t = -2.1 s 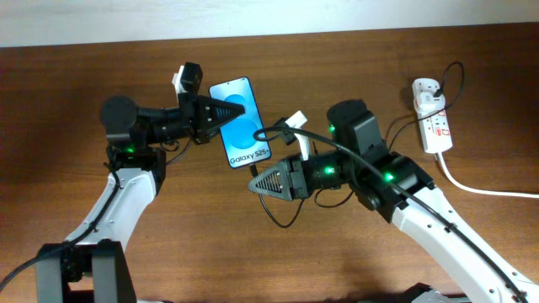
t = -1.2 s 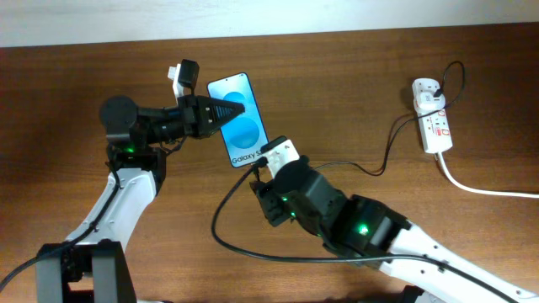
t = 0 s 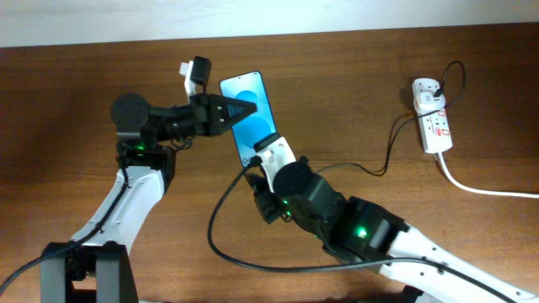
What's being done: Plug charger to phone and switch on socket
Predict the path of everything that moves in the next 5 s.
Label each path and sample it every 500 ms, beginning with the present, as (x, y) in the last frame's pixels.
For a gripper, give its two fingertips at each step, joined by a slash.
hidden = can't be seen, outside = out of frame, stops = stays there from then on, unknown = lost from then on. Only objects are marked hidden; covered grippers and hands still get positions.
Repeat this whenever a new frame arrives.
blue-screen Galaxy smartphone: (250, 119) (267, 110) (281, 127) (280, 145) (279, 148) (277, 149) stops
black charger cable: (359, 166) (364, 162) (369, 170) stops
robot's left gripper: (254, 107)/(254, 107) (269, 98)/(269, 98) (290, 107)/(290, 107) (284, 142)/(284, 141) (282, 140)/(284, 139) (277, 143)/(282, 141) (272, 141)/(295, 133) (261, 145)/(288, 137) (252, 144)/(281, 136) (165, 90)/(203, 79) (71, 91)/(138, 86)
robot's right gripper: (247, 173)/(259, 165) (318, 213)/(362, 181) (349, 205)/(398, 180) (314, 193)/(362, 173) (300, 185)/(348, 168) (297, 182)/(346, 166) (292, 181)/(340, 167) (292, 175)/(341, 165) (297, 163)/(346, 158) (408, 152)/(408, 152) (410, 161)/(410, 161)

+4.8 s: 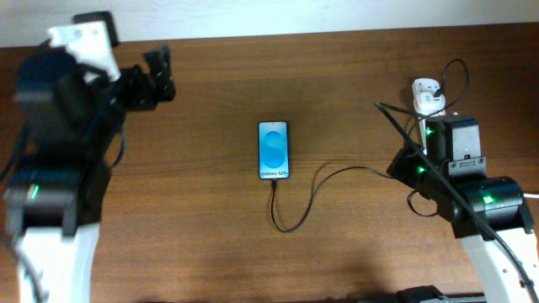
robot's left gripper: (106, 56)/(161, 50) (57, 197)/(126, 192) (78, 194)/(135, 179) (125, 182)/(171, 174) (138, 201)/(181, 193) (144, 217)/(185, 209) stops
robot's right gripper: (403, 160)/(403, 160) (425, 166)/(425, 166) (464, 179)/(464, 180) (470, 155)/(470, 155) (455, 147)/(455, 148) (448, 117)/(449, 117) (443, 112)/(443, 112) (442, 108)/(443, 108) (443, 110)/(443, 110) (441, 123)/(441, 123) (489, 109)/(492, 112)

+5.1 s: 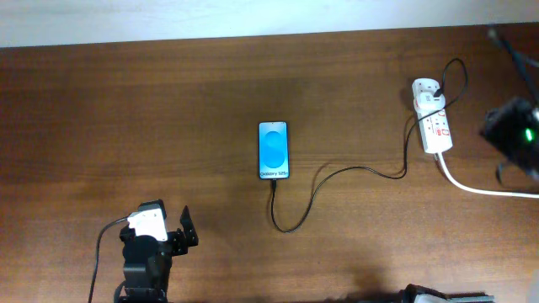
robot's left gripper: (144, 217)/(185, 210) (144, 217)/(185, 210) (144, 217)/(185, 210) (144, 218)/(185, 210) (144, 218)/(185, 210) (144, 218)/(185, 210) (144, 218)/(185, 210) (144, 218)/(185, 210) (130, 196)/(174, 187) (140, 193)/(186, 193) (140, 193)/(186, 193)
robot's right gripper: (487, 117)/(512, 137) (488, 151)/(537, 188) (469, 162)/(521, 193) (422, 167)/(465, 174) (404, 169)/(443, 172) (396, 175)/(432, 183) (391, 177)/(430, 183) stops

